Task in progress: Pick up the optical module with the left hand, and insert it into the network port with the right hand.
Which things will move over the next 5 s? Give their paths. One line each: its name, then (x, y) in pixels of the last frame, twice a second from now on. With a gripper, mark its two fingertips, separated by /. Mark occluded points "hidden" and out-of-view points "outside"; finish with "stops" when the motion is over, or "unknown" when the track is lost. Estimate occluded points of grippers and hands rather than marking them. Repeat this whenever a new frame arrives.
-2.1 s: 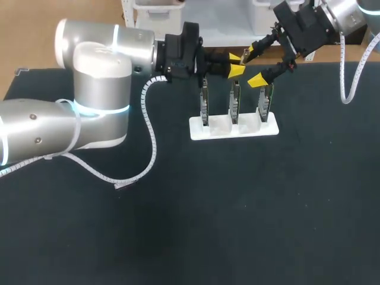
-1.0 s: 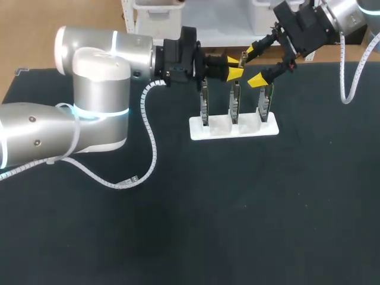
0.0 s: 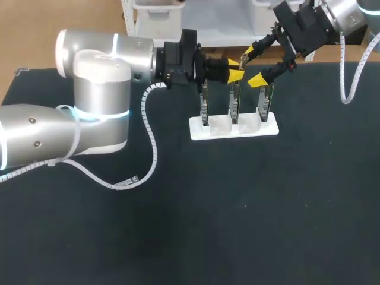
robot's left gripper: (241, 69)/(242, 73) (242, 70)/(242, 74) (242, 70)/(243, 74) (242, 70)/(243, 74) (242, 70)/(243, 74) (242, 70)/(243, 74) (242, 70)/(243, 74) (241, 69)/(242, 73) (241, 65)/(243, 79) (243, 58)/(246, 85) (238, 49)/(240, 79)
robot's right gripper: (250, 83)/(243, 60) (250, 83)/(243, 60) (250, 82)/(244, 59) (253, 74)/(247, 49) (249, 74)/(242, 49) (245, 74)/(238, 49) (243, 68)/(239, 49) (242, 61)/(241, 58) (242, 61)/(241, 57) stops

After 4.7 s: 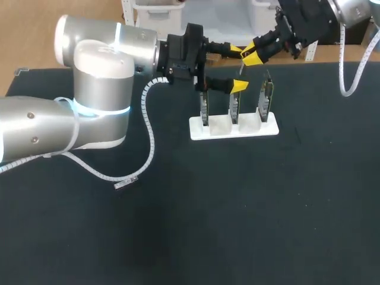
robot's left gripper: (243, 55)/(246, 84) (235, 49)/(238, 78) (231, 55)/(236, 82) (227, 59)/(233, 84) stops

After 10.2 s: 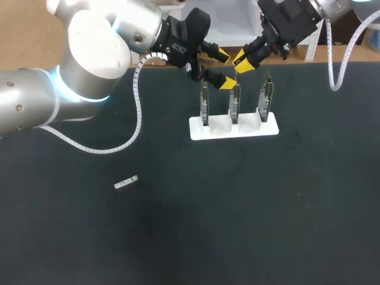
silver optical module: (236, 72) (236, 75) (236, 77) (236, 80) (236, 82) (236, 83) stops
robot's right gripper: (237, 69)/(236, 65) (237, 71)/(236, 68) (237, 72)/(236, 68) (238, 75)/(237, 72) (238, 77)/(236, 69) (246, 79)/(240, 57) (251, 73)/(248, 62) (246, 68)/(246, 68) (239, 70)/(239, 70) (235, 70)/(235, 70) (235, 73)/(235, 73)

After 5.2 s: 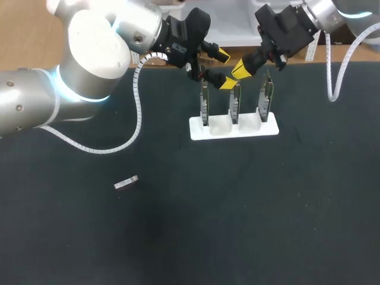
robot's left gripper: (227, 60)/(233, 84) (227, 60)/(233, 84) (227, 60)/(233, 84) (227, 60)/(233, 84) (227, 60)/(233, 84) (227, 60)/(233, 84) (227, 60)/(233, 84) (227, 60)/(233, 84) (227, 60)/(233, 84) (227, 60)/(233, 84) (220, 44)/(228, 69)
robot's right gripper: (235, 75)/(235, 75) (235, 77)/(235, 77) (234, 76)/(234, 76) (237, 64)/(237, 63) (270, 61)/(270, 61) (284, 67)/(284, 67) (287, 71)/(287, 70) (288, 68)/(288, 68) (290, 77)/(284, 62) (291, 81)/(283, 59) (292, 81)/(283, 59)

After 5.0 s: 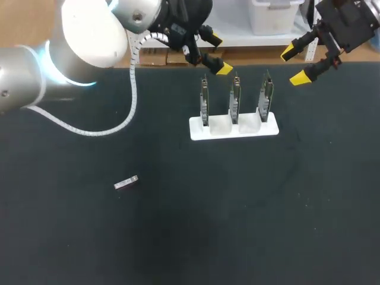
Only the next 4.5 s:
robot's left gripper: (220, 44)/(228, 69) (179, 76)/(197, 100) (142, 113)/(160, 140) (138, 128)/(150, 152) (142, 126)/(154, 150) (150, 128)/(159, 157) (115, 150)/(130, 178) (113, 160)/(126, 188) (115, 166)/(129, 195) (113, 169)/(127, 199)

